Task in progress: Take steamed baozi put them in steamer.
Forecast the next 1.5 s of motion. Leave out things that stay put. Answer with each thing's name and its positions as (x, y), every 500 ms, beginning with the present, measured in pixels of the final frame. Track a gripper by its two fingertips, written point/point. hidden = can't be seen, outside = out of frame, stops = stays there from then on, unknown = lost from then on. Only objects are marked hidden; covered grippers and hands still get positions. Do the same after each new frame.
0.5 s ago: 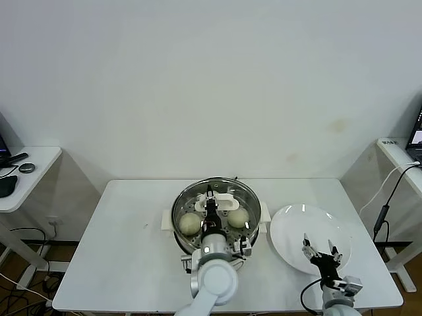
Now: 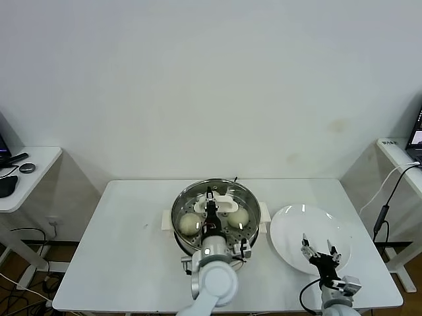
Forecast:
robot's left gripper: (209, 188)/(210, 190) (212, 190)/(212, 194) (215, 191)/(218, 208) (169, 196)/(185, 216)

